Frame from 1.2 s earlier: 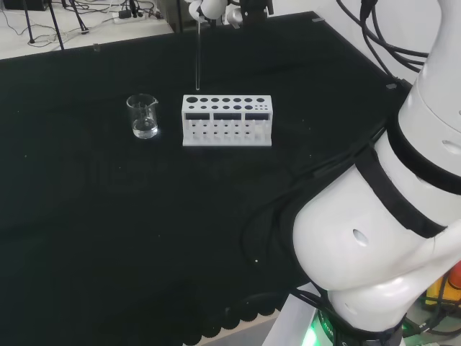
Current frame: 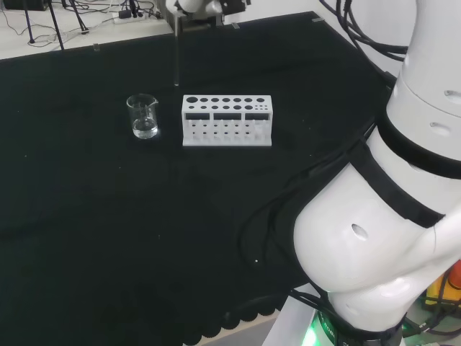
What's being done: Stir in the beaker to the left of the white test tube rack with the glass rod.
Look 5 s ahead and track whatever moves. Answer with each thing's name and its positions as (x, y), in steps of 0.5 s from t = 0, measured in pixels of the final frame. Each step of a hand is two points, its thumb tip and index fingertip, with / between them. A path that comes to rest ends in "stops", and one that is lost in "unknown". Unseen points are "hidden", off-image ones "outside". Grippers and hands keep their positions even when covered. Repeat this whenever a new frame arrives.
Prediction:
glass stirring rod: (176, 43) (161, 44) (145, 45) (139, 48) (137, 50) (140, 51) (141, 61) (140, 76) (139, 86) (140, 88) (144, 87)
five-fingered robot hand: (180, 11)/(174, 9) (164, 10)/(157, 9) (147, 10)/(140, 8) (141, 13)/(134, 11) (139, 17)/(132, 14) (142, 19)/(135, 17) (143, 29)/(137, 25) (142, 45)/(136, 41) (140, 58)/(134, 53) (142, 60)/(134, 55) (146, 60)/(138, 55)

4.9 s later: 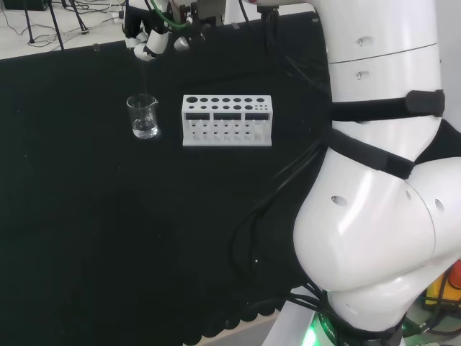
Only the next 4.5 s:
glass stirring rod: (145, 86) (142, 92) (133, 92) (144, 86) (145, 89) (139, 93) (139, 92) (138, 91) (134, 91) (136, 88)
five-fingered robot hand: (146, 58)/(138, 54) (143, 64)/(135, 60) (134, 65)/(127, 61) (146, 58)/(139, 54) (146, 62)/(139, 57) (140, 66)/(133, 62) (139, 65)/(133, 61) (139, 64)/(132, 60) (134, 63)/(127, 59) (135, 60)/(128, 55)

